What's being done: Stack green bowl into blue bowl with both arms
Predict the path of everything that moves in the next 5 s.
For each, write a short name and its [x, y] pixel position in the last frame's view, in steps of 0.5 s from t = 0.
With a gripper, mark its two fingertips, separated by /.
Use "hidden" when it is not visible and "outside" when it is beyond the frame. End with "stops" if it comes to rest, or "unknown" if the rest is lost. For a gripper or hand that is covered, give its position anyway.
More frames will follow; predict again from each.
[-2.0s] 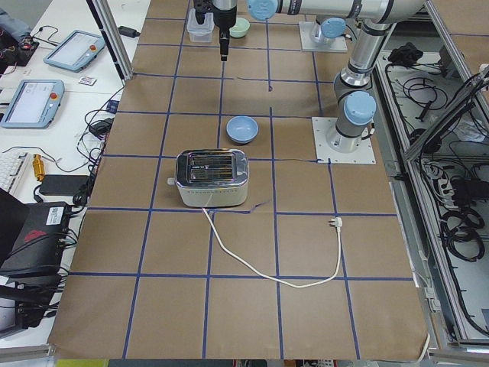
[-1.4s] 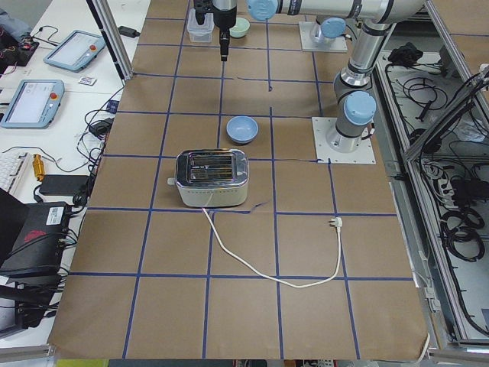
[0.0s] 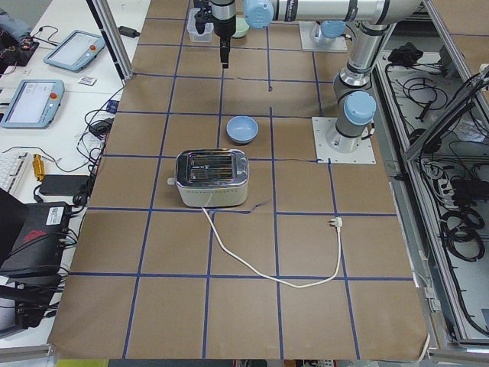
blue bowl: [242, 130] [242, 130] [242, 131] [242, 131] [235, 125] [228, 112] [225, 96] [221, 79] [220, 72] stops
green bowl: [238, 28] [238, 28] [238, 28] [238, 28] [238, 28] [238, 28] hidden hidden hidden hidden [225, 20]
right gripper: [225, 69]/[225, 66] [235, 102]/[233, 98] [239, 113]/[237, 110] [241, 120]/[240, 117] [236, 117]/[235, 114] [230, 103]/[229, 101] [227, 87]/[226, 85] [224, 71]/[223, 69] [219, 63]/[219, 60] [216, 59]/[216, 55] [216, 52]/[216, 48]
left gripper: outside outside outside outside outside [229, 16]/[228, 13] [230, 20]/[228, 17] [231, 24]/[229, 21] [231, 25]/[229, 23] [228, 23]/[226, 22] [220, 18]/[219, 17]

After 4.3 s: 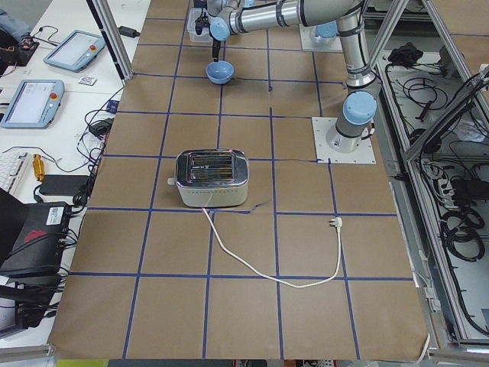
green bowl: hidden [225, 20] [225, 21] [223, 22] [220, 30] [216, 43] [213, 55] [217, 64] [219, 68] stops
left gripper: [231, 25]/[229, 24] [223, 20]/[222, 19] [220, 20]/[219, 20] [221, 24]/[220, 25] [220, 34]/[219, 36] [218, 49]/[217, 51] [217, 62]/[217, 64] [218, 67]/[218, 69] [219, 59]/[219, 61] [220, 42]/[220, 44] [221, 24]/[221, 28]

